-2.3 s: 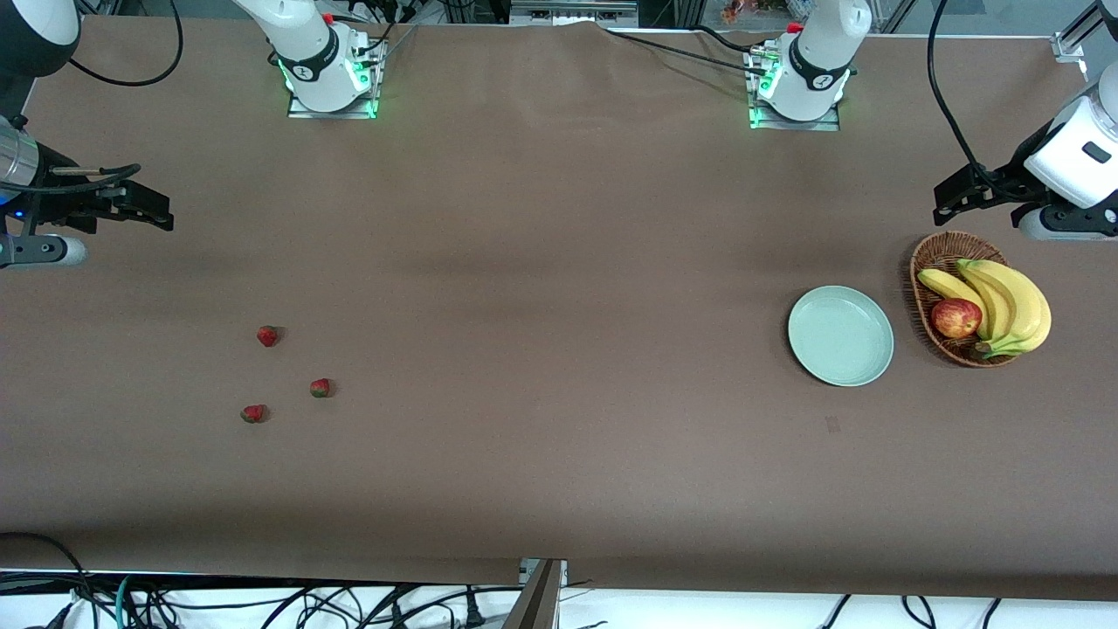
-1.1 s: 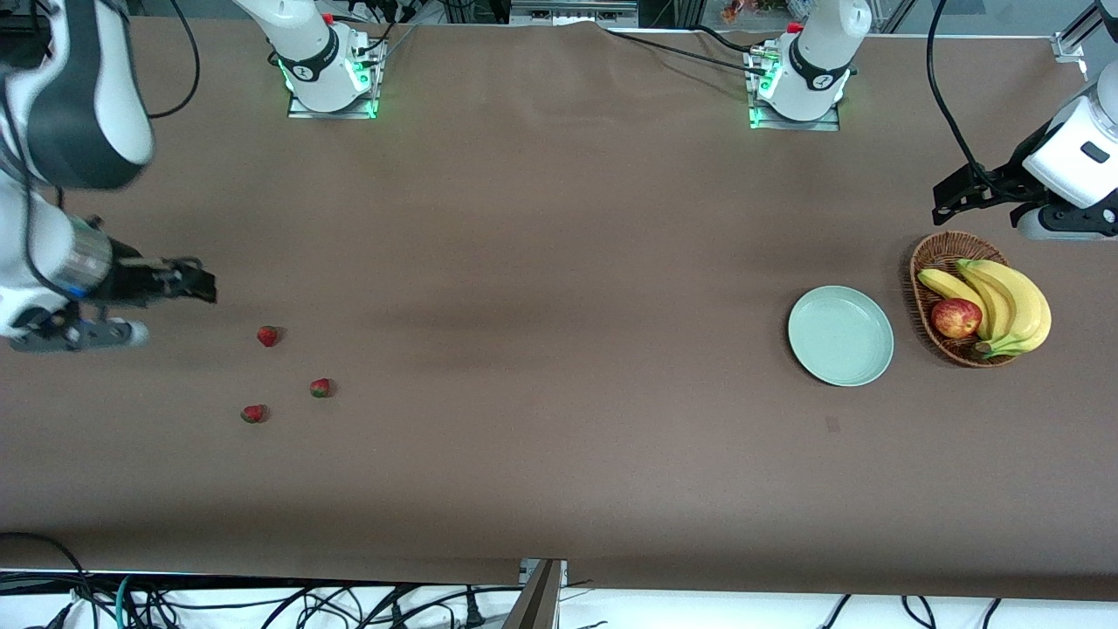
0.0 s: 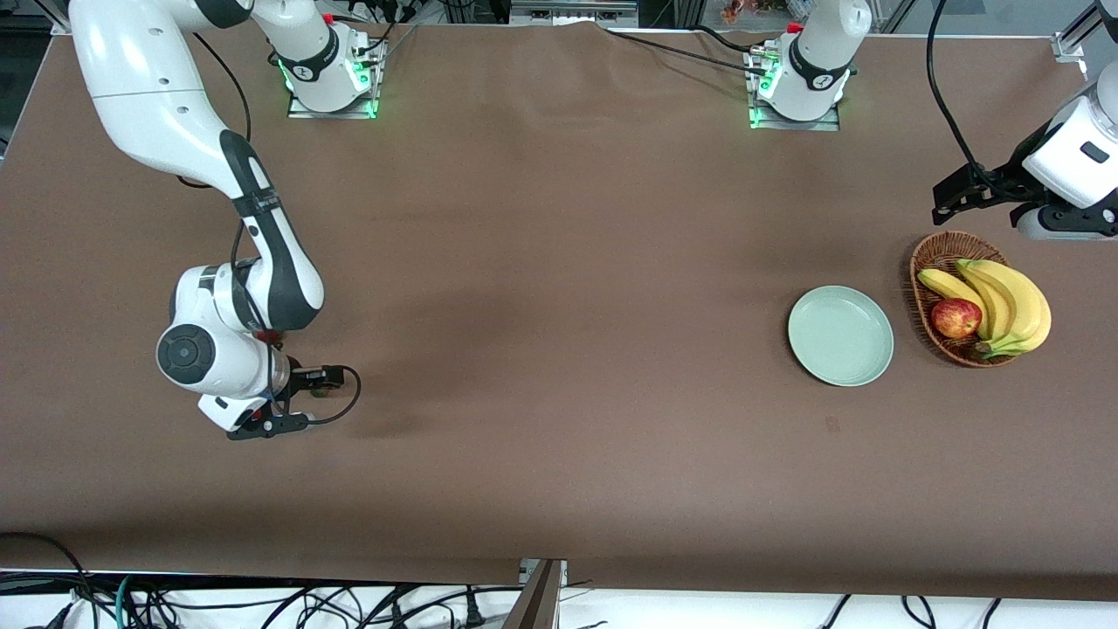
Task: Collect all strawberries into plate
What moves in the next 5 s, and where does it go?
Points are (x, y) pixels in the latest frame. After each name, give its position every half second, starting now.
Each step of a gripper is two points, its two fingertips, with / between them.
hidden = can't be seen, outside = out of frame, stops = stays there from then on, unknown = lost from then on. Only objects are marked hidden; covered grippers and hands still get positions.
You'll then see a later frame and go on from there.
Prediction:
robot's left gripper: (937, 218)/(1008, 219) (937, 218)/(1008, 219) (937, 218)/(1008, 219) (937, 218)/(1008, 219) (937, 218)/(1008, 219) (937, 218)/(1008, 219) (937, 218)/(1008, 219) (936, 218)/(1007, 219) (886, 226)/(950, 232) (757, 298)/(810, 295) (652, 332)/(698, 325)
robot's right gripper: (285, 391)/(332, 384) (298, 392)/(335, 386) (311, 391)/(327, 389) (381, 390)/(396, 388) (524, 357)/(540, 358) (599, 317)/(614, 318) (623, 308)/(638, 308) (580, 320)/(625, 321) (429, 395)/(479, 393) (314, 418)/(364, 416) (239, 415)/(288, 411)

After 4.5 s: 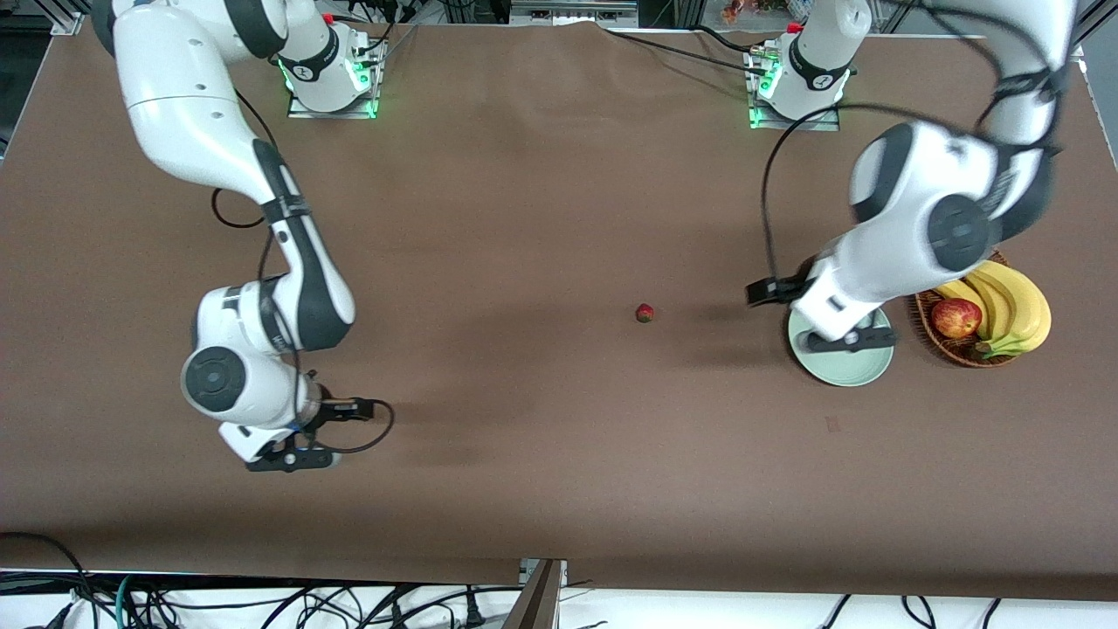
red strawberry: (645, 313) (645, 313) hidden hidden hidden hidden hidden hidden hidden (842, 349) (842, 349)
robot's left gripper: (750, 302)/(803, 298) (649, 330)/(695, 323) (625, 320)/(670, 311) (630, 318)/(660, 312) (662, 319)/(677, 317) (783, 335)/(801, 339) (853, 348)/(867, 358) (832, 345)/(851, 359) (843, 329)/(884, 358) (830, 318)/(876, 340) (769, 317)/(817, 325)
robot's right gripper: (309, 419)/(359, 416) (237, 415)/(286, 411) (230, 411)/(278, 406) (227, 415)/(273, 409) (244, 414)/(263, 412) (265, 421)/(282, 418) (388, 414)/(405, 413) (542, 370)/(558, 371) (637, 313)/(653, 312) (637, 309)/(665, 307) (527, 363)/(577, 361)

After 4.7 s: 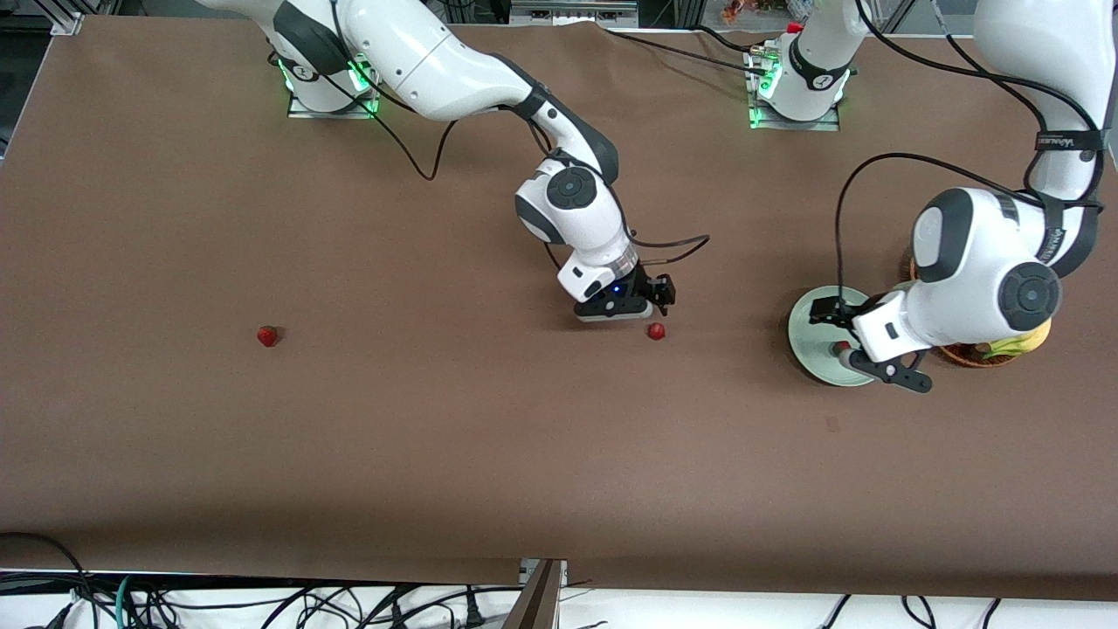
robot's left gripper: (811, 318)/(858, 335) (744, 322)/(793, 325) (656, 341)/(700, 335) (630, 325)/(674, 318) (632, 321)/(674, 315) (640, 320)/(655, 318) (679, 324)/(695, 323) (802, 330)/(819, 333) (816, 322)/(835, 328) (818, 317)/(864, 332) (809, 319)/(859, 331)
robot's right gripper: (622, 316)/(661, 314) (456, 385)/(506, 383) (303, 391)/(353, 388) (237, 375)/(286, 372) (248, 348)/(294, 343) (242, 341)/(286, 337) (259, 340)/(274, 339) (296, 363)/(312, 362) (467, 366)/(483, 369) (596, 333)/(612, 336) (634, 306)/(653, 308)

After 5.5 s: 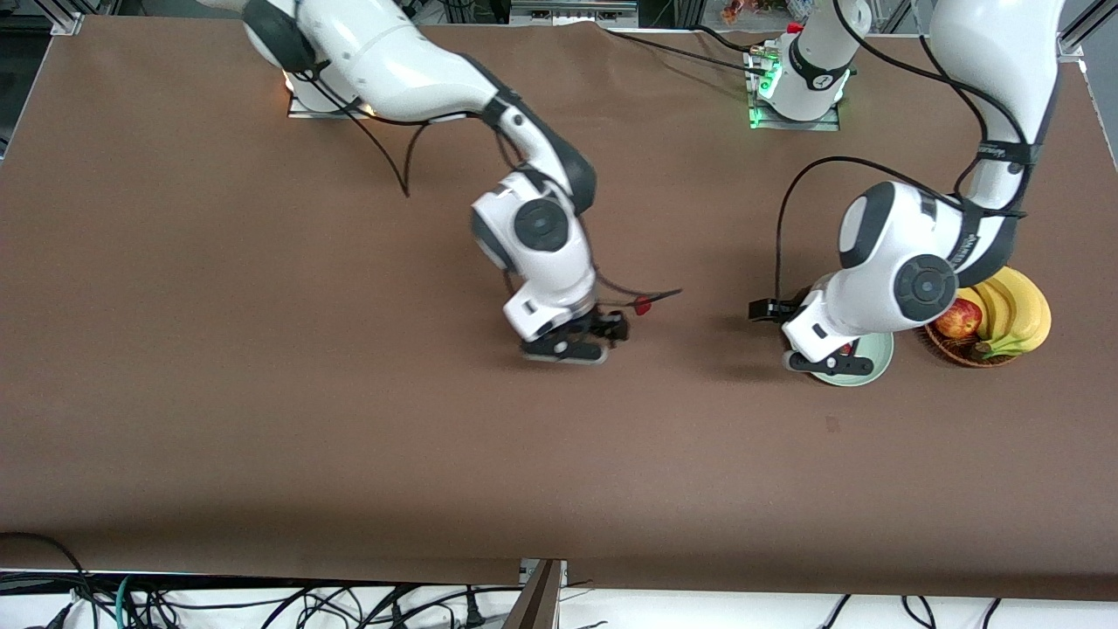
red strawberry: (641, 306) (643, 306) hidden hidden hidden hidden hidden hidden hidden (845, 314) (845, 314)
robot's left gripper: (757, 315)/(806, 319) (656, 314)/(702, 308) (624, 314)/(665, 305) (636, 311)/(650, 308) (637, 310)/(650, 307) (704, 307)/(719, 306) (801, 323)/(816, 326) (824, 326)/(849, 336) (830, 320)/(881, 339) (898, 273)/(966, 286) (942, 228)/(1016, 236)
robot's right gripper: (565, 338)/(613, 343) (420, 382)/(473, 379) (262, 386)/(324, 378) (132, 314)/(204, 311) (106, 253)/(178, 253) (98, 223)/(171, 223) stops

